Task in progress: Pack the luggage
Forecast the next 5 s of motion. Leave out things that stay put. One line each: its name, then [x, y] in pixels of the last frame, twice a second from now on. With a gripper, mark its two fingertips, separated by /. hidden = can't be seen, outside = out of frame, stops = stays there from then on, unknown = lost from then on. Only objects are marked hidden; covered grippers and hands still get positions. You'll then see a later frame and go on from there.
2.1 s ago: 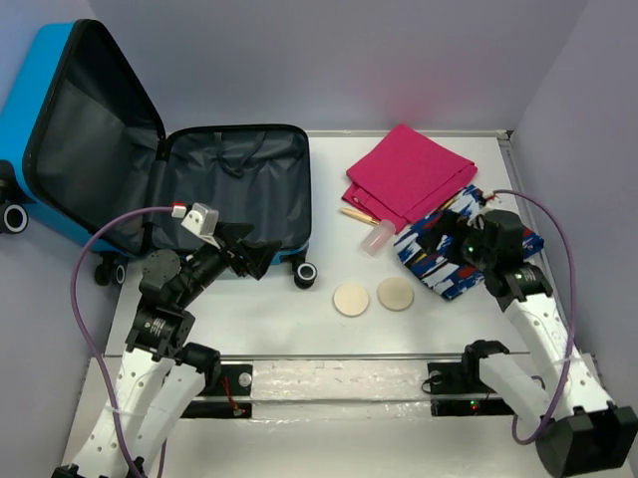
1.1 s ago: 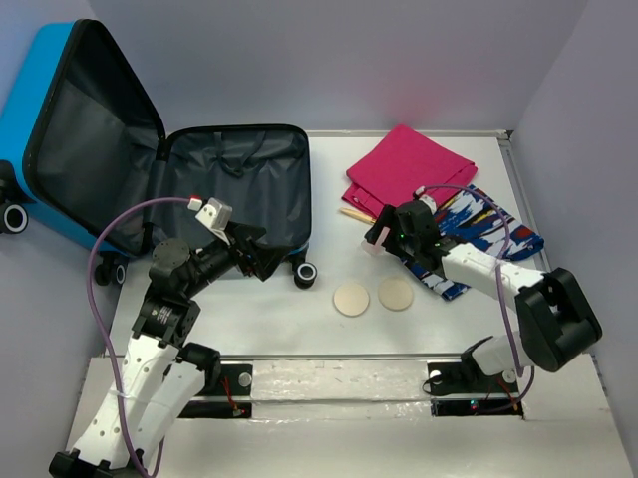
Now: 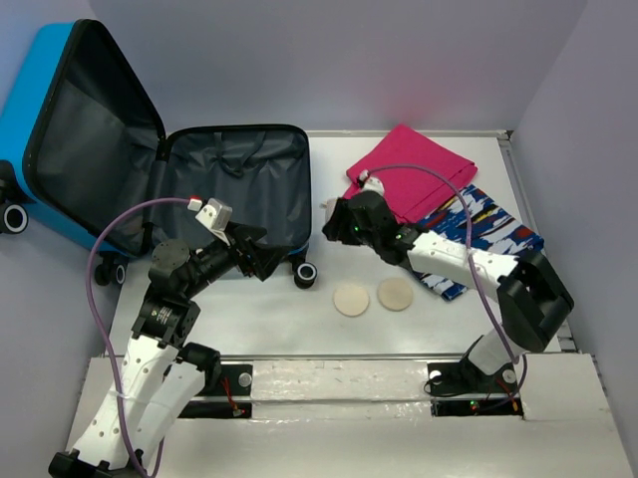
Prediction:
clear plastic bottle: [339, 208] [263, 216] [246, 224] [246, 224] [246, 224] [246, 224] [246, 224] [240, 225] [237, 223] [237, 218] [237, 216]
round beige puff: [351, 299] [351, 299] [351, 299] [351, 299] [351, 299] [350, 277] [275, 188] [277, 223] stops
round beige puff: [396, 293] [396, 293] [396, 293] [396, 293] [396, 293] [396, 293] [396, 293] [393, 292] [354, 278] [278, 252] [242, 240]
robot's left gripper: [268, 229]/[290, 245] [273, 234]/[295, 248] [313, 265]/[331, 275] [329, 280]/[349, 291] [344, 283]/[350, 287] [348, 264]/[348, 264] [257, 182]/[257, 182] [235, 196]/[265, 184] [233, 208]/[266, 208] [218, 212]/[253, 212] [220, 212]/[255, 213]
robot's right gripper: [326, 226]/[342, 228] [267, 191]/[296, 189] [381, 209]/[395, 212] [407, 255]/[422, 259] [408, 271]/[423, 275] [398, 284]/[417, 289] [397, 294]/[416, 300] [401, 297]/[404, 298] [385, 266]/[385, 266] [283, 203]/[303, 201] [346, 177]/[351, 176]

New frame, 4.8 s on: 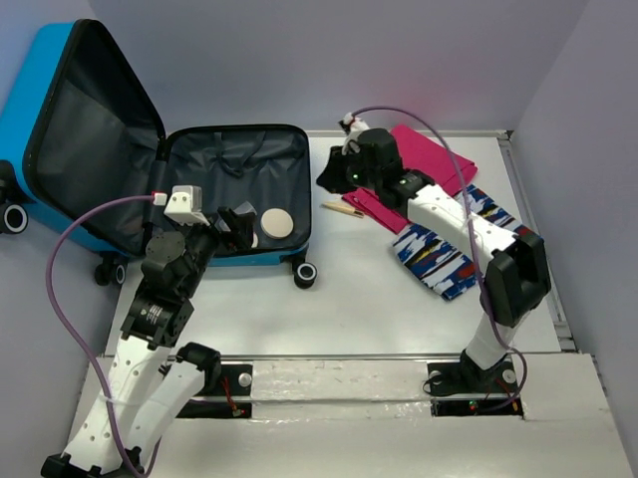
beige cosmetic tube: [343, 209] [343, 209] [343, 209] [346, 199] [336, 199] [305, 213] [292, 213] stops
folded blue patterned garment: [466, 242] [466, 242] [466, 242] [466, 242] [466, 242] [466, 242] [466, 242] [466, 242] [466, 242] [455, 249] [447, 266]
robot's left gripper: [219, 212]/[254, 213] [223, 213]/[257, 214] [225, 213]/[260, 215] [226, 213]/[260, 215] [222, 213]/[257, 215] [217, 213]/[252, 212] [301, 226]/[330, 235] [371, 243]/[400, 255] [387, 238]/[408, 247] [396, 267]/[397, 267] [387, 288]/[410, 300]
robot's right gripper: [318, 181]/[321, 181] [346, 211]/[356, 206] [344, 211]/[354, 204] [343, 221]/[346, 219] [325, 181]/[329, 180] [271, 203]/[294, 199] [423, 188]/[445, 197] [454, 211]/[483, 228] [456, 221]/[484, 237] [467, 235]/[492, 256] [479, 245]/[501, 270]

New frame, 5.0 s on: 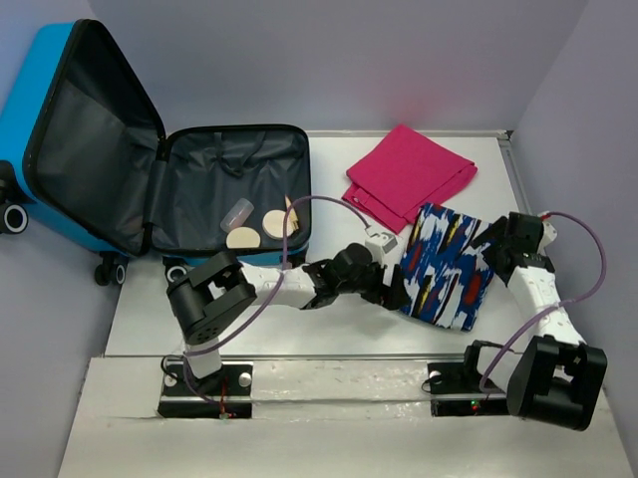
folded blue patterned garment: [447, 266] [447, 266] [448, 267] [449, 267] [451, 268] [384, 241] [316, 214] [249, 187] stops
folded pink cloth: [408, 177] [408, 177] [407, 177] [406, 177] [406, 177] [406, 177] [406, 177] [406, 177] [406, 177] [406, 177] [407, 216]
robot's left gripper: [387, 288]/[410, 300] [395, 265]/[419, 274] [401, 270]/[424, 280] [409, 275]/[420, 280] [411, 282]/[414, 283] [394, 244]/[398, 245] [267, 178]/[271, 177] [177, 186]/[203, 167] [227, 188]/[258, 181] [233, 200]/[265, 198] [278, 211]/[308, 215]
robot's right gripper: [479, 245]/[501, 270] [476, 255]/[495, 281] [470, 245]/[486, 267] [471, 250]/[475, 258] [477, 245]/[478, 247] [460, 218]/[461, 220] [326, 142]/[328, 143] [282, 155]/[305, 165] [352, 159]/[368, 162] [368, 190]/[369, 190] [390, 229]/[392, 229]

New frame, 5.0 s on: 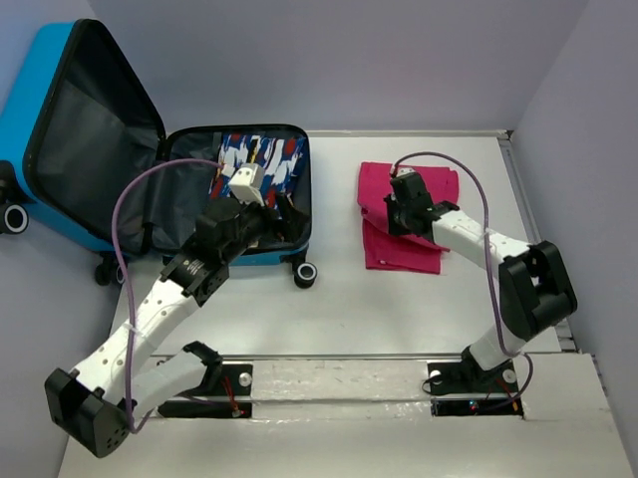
folded pink cloth: [407, 216] [408, 237] [408, 237] [408, 237] [405, 233] [406, 232] [408, 232] [395, 216] [330, 157] [242, 193] [242, 193]
robot's left gripper: [278, 211]/[308, 215] [324, 205]/[355, 210] [360, 204]/[391, 209] [354, 206]/[384, 211] [351, 207]/[380, 211] [356, 202]/[382, 204] [376, 201]/[377, 201] [383, 175]/[385, 175] [307, 112]/[310, 111] [172, 121]/[202, 104] [183, 144]/[219, 129]
robot's right gripper: [390, 229]/[392, 229] [396, 255]/[424, 256] [445, 255]/[470, 276] [437, 266]/[460, 288] [434, 260]/[450, 277] [436, 263]/[444, 272] [435, 261]/[441, 268] [435, 234]/[441, 238] [372, 182]/[379, 185] [254, 209]/[281, 211] [290, 207]/[320, 206]

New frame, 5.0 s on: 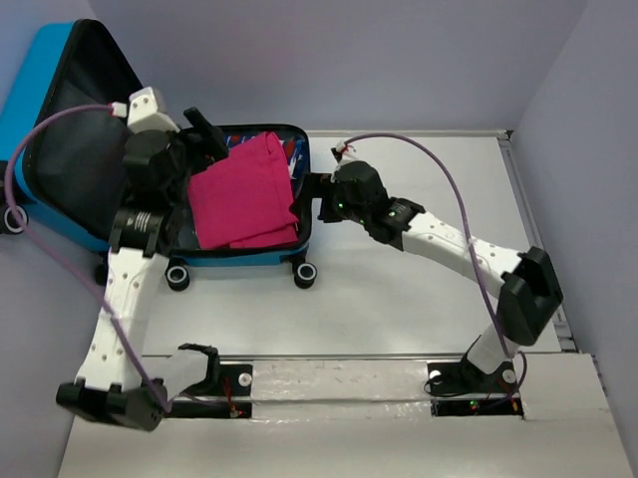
blue suitcase with fish print: [146, 162] [146, 162] [151, 163] [178, 164] [205, 165] [217, 183] [228, 192] [228, 192] [228, 192] [247, 194] [295, 190]
robot's left gripper: [183, 144]/[219, 129] [109, 248]/[144, 221] [88, 255]/[114, 230] [82, 220]/[85, 217] [169, 209]/[169, 208] [266, 216]/[305, 232] [235, 134]/[237, 133] [132, 157]/[132, 157] [122, 187]/[122, 187] [146, 188]/[146, 188] [234, 216]/[234, 216]
robot's right gripper: [291, 207]/[320, 206] [330, 232]/[353, 226] [348, 234]/[370, 229] [344, 238]/[365, 233] [345, 243]/[366, 238] [346, 236]/[368, 235] [359, 233]/[359, 233] [355, 235]/[355, 235] [350, 233]/[350, 233] [356, 227]/[356, 227] [408, 207]/[408, 207]

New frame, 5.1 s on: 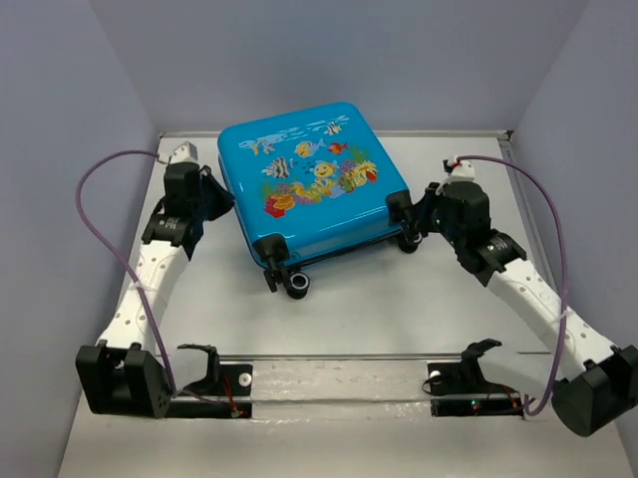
blue suitcase with fish print: [311, 188] [311, 188] [311, 188] [310, 187] [314, 189] [320, 194] [327, 195] [327, 200] [328, 200] [324, 198] [309, 187]
robot's left gripper: [231, 197]/[231, 197] [207, 92]/[214, 88] [197, 110]/[213, 99] [233, 120]/[248, 112] [244, 145]/[256, 139] [222, 187]/[234, 177] [241, 244]/[255, 235] [233, 223]/[253, 214] [246, 251]/[246, 251] [268, 273]/[268, 273] [299, 279]/[299, 279]
robot's right gripper: [414, 206]/[414, 206] [388, 232]/[388, 232] [384, 249]/[384, 249] [385, 236]/[385, 236] [396, 215]/[396, 215] [397, 181]/[397, 181] [369, 129]/[383, 134] [370, 101]/[375, 101] [443, 214]/[443, 214] [430, 197]/[430, 197] [400, 150]/[401, 150]

